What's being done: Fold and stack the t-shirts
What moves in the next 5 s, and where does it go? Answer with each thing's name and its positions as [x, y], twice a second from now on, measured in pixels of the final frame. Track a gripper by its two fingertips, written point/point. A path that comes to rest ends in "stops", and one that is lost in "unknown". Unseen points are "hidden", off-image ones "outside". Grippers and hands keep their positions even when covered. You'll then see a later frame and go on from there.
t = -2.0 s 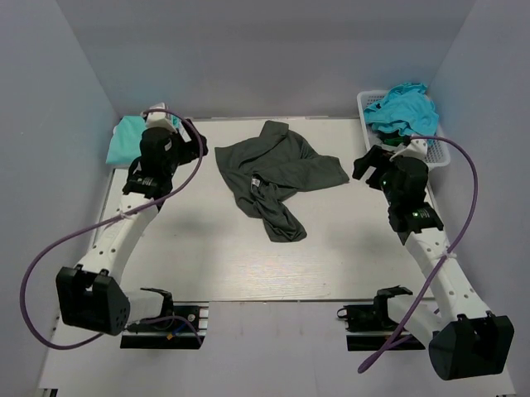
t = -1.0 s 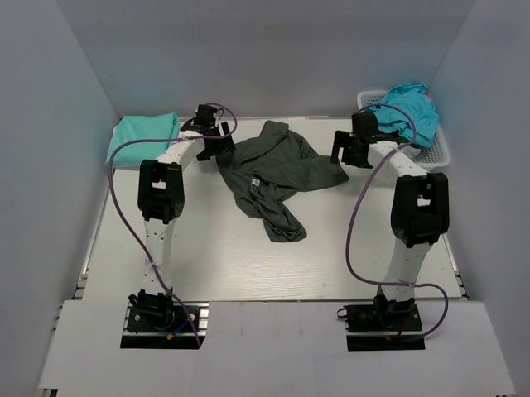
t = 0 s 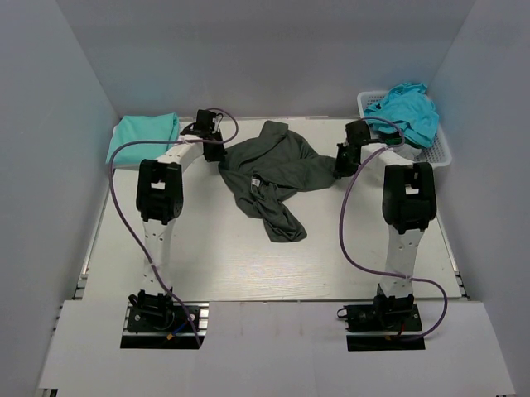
dark grey t-shirt: [276, 172] [279, 165] [283, 158] [286, 162] [286, 189] [295, 200] [294, 198] [290, 194] [277, 180] stops
robot's left gripper: [224, 159]/[224, 159] [211, 138]/[211, 138] [151, 103]/[151, 103] [109, 113]/[109, 113] [151, 142]/[151, 142] [159, 180]/[178, 162] [195, 166]/[218, 156] [208, 186]/[229, 178] [193, 199]/[215, 188] [161, 217]/[179, 197] [171, 224]/[188, 209]
robot's right gripper: [334, 175]/[337, 176] [359, 143]/[359, 143] [422, 118]/[422, 118] [461, 125]/[461, 125] [405, 123]/[405, 123] [344, 121]/[368, 124] [323, 167]/[348, 169] [317, 215]/[339, 219] [302, 168]/[323, 170] [312, 166]/[336, 167] [312, 215]/[335, 215]

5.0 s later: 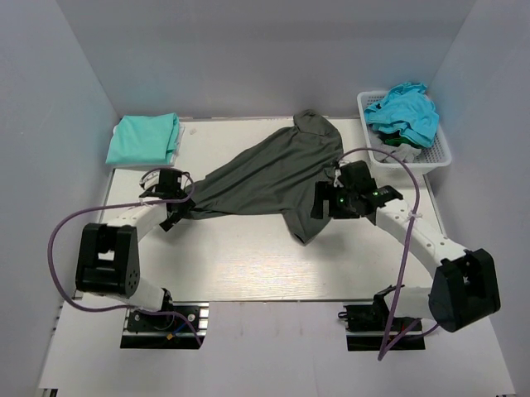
dark grey t-shirt: [276, 178] [276, 178] [276, 172] [272, 164] [262, 154] [276, 168] [270, 193] [265, 214] [268, 196] stops
robot's left gripper: [171, 224]/[188, 209] [181, 211]/[181, 211] [185, 210]/[185, 210] [180, 173]/[180, 173] [144, 113]/[144, 113] [87, 119]/[87, 119] [96, 132]/[96, 132] [173, 137]/[173, 137] [191, 143]/[198, 138] [191, 134]/[212, 124] [197, 191]/[218, 179]
robot's right gripper: [312, 215]/[335, 215] [300, 243]/[324, 240] [307, 232]/[307, 232] [341, 163]/[341, 163] [395, 103]/[395, 103] [454, 99]/[454, 99] [457, 121]/[457, 121] [349, 118]/[349, 118] [323, 123]/[327, 122] [315, 132]/[339, 127] [312, 200]/[336, 198]

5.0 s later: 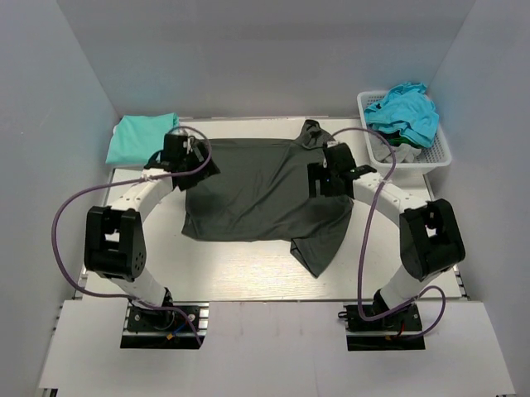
robot's left gripper: [197, 182]/[218, 171] [170, 228]/[189, 209] [171, 250]/[186, 231] [183, 238]/[183, 238] [176, 253]/[176, 253] [174, 245]/[174, 245] [174, 222]/[174, 222] [180, 200]/[180, 200] [176, 189]/[187, 170] [183, 179]/[200, 160] [197, 204]/[215, 188]
robot's right gripper: [312, 193]/[336, 191] [319, 221]/[344, 221] [307, 256]/[330, 249] [306, 270]/[311, 267] [327, 275]/[327, 275] [329, 269]/[329, 269] [322, 234]/[322, 234] [329, 189]/[329, 189] [318, 166]/[333, 166] [321, 192]/[346, 191] [314, 208]/[337, 209]

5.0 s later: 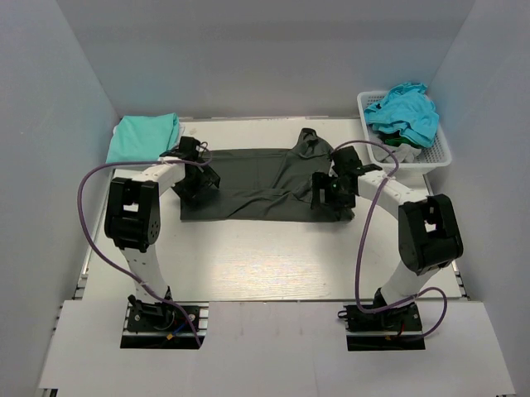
dark grey t-shirt: [267, 184] [267, 189] [267, 195] [267, 209] stops
robot's left gripper: [197, 203]/[216, 187] [195, 206]/[213, 190] [194, 213]/[213, 197] [187, 226]/[207, 209] [172, 206]/[193, 189] [168, 211]/[189, 194] [170, 193]/[190, 176] [170, 188]/[186, 174] [175, 181]/[185, 173] [180, 177]/[180, 177] [172, 170]/[172, 170]
robot's right gripper: [312, 207]/[335, 208] [336, 210]/[360, 214] [335, 220]/[358, 224] [339, 220]/[364, 226] [295, 232]/[317, 231] [263, 198]/[283, 197] [288, 173]/[312, 173] [301, 154]/[322, 152] [302, 153]/[309, 151] [311, 145]/[311, 145] [321, 169]/[321, 169]

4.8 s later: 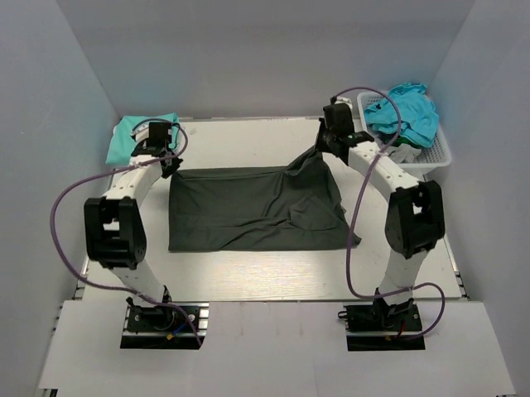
dark grey t-shirt: [265, 208] [265, 214] [265, 219] [265, 221] [265, 220] [265, 216] [264, 212] [264, 209] [264, 209] [267, 206] [276, 193]
robot's left gripper: [172, 169]/[172, 169] [174, 187]/[174, 187] [168, 199]/[168, 199] [159, 232]/[177, 213] [170, 195]/[188, 176] [188, 225]/[208, 208] [226, 259]/[249, 248] [238, 250]/[262, 247] [197, 222]/[225, 211] [191, 225]/[218, 213] [197, 229]/[224, 219]
robot's right gripper: [319, 144]/[319, 144] [328, 186]/[328, 186] [335, 213]/[335, 213] [331, 237]/[345, 242] [312, 204]/[335, 210] [304, 220]/[326, 227] [289, 169]/[311, 171] [270, 156]/[288, 150] [254, 165]/[277, 162] [257, 203]/[281, 202] [279, 177]/[301, 176]

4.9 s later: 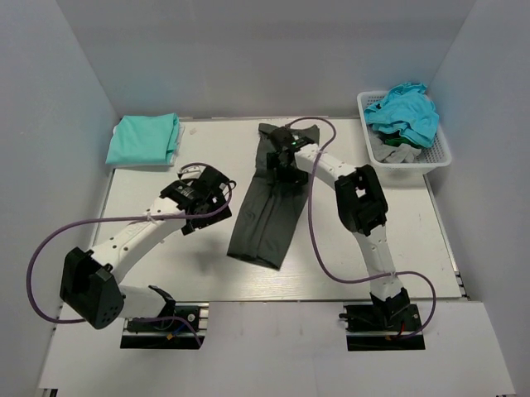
dark grey t-shirt: [275, 194] [280, 188] [285, 181] [289, 176] [289, 179] [288, 186] [288, 187] [289, 179] [289, 174] stops
robot's left gripper: [195, 228]/[222, 217] [214, 232]/[241, 226] [238, 239]/[259, 238] [246, 242]/[261, 242] [259, 243]/[259, 243] [252, 256]/[252, 256] [256, 227]/[256, 227] [261, 176]/[261, 176] [266, 165]/[266, 165] [268, 163]/[270, 163] [250, 159]/[273, 158]
robot's right gripper: [274, 186]/[297, 186] [281, 171]/[303, 167] [295, 231]/[317, 233] [292, 240]/[308, 244] [300, 243]/[300, 243] [300, 258]/[300, 258] [301, 235]/[301, 235] [311, 192]/[311, 192] [311, 178]/[311, 178] [313, 177]/[317, 178] [308, 165]/[328, 171]

